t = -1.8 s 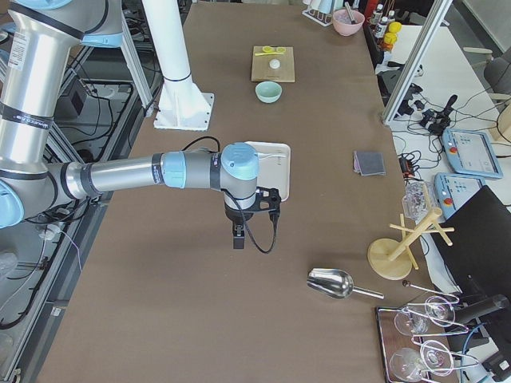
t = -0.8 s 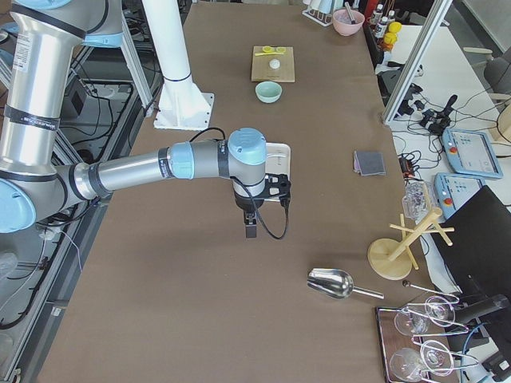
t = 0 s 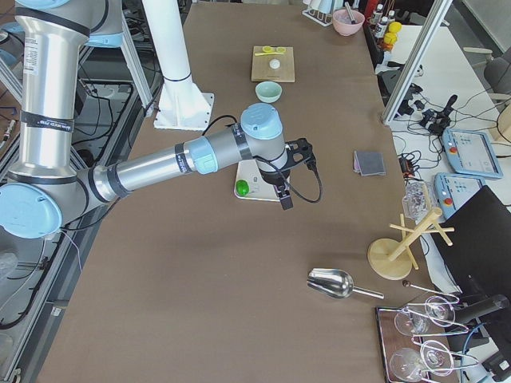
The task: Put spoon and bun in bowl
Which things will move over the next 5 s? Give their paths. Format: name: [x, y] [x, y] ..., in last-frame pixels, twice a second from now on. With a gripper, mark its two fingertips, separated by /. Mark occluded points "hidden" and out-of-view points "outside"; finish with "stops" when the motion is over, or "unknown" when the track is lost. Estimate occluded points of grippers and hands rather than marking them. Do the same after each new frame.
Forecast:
white spoon: hidden hidden hidden [267, 156] [267, 156] [267, 156] [267, 155] [269, 140] [271, 124] [269, 103] [270, 90]
robot's left gripper: outside outside outside/[287, 5] stops
robot's right gripper: [277, 183]/[287, 207] [282, 181]/[292, 204] [289, 158]/[295, 179] [278, 145]/[282, 162] [267, 149]/[270, 163] [269, 151]/[272, 164] [272, 152]/[273, 159] [273, 152]/[273, 153] [276, 124]/[276, 125] [273, 98]/[272, 98] [275, 88]/[275, 89]

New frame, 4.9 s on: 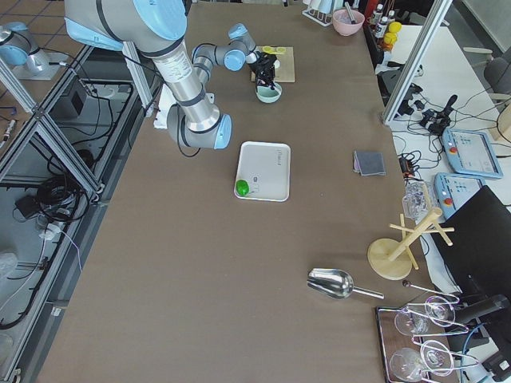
robot's left gripper: [294, 2]/[286, 8] [294, 3]/[286, 8] [294, 3]/[286, 9] [293, 17]/[286, 21] [289, 39]/[283, 45] [282, 55]/[276, 62] [279, 62]/[275, 66] [278, 62]/[276, 63] [276, 72]/[276, 73] [273, 80]/[272, 80] [273, 75]/[268, 79]
robot's right gripper: [274, 89]/[274, 90] [278, 89]/[277, 90] [281, 81]/[274, 91] [288, 78]/[280, 91] [295, 96]/[292, 110] [299, 111]/[302, 127] [300, 115]/[303, 131] [300, 115]/[303, 131] [300, 115]/[303, 131] [300, 115]/[303, 132] [303, 121]/[306, 138]

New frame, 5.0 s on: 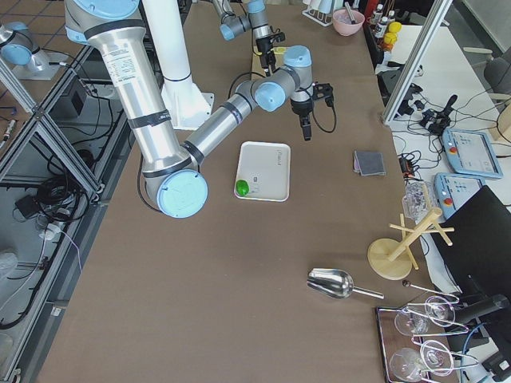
robot's left gripper: [273, 75]/[268, 78] [283, 57]/[276, 60] [292, 27]/[284, 32] outside/[286, 2] outside outside stops
robot's right gripper: [303, 122]/[307, 139] [301, 161]/[309, 181] [283, 209]/[292, 234] [271, 227]/[278, 254] [269, 229]/[274, 257] [267, 232]/[272, 260] [259, 228]/[263, 255] [258, 226]/[262, 253] [257, 223]/[261, 250] stops

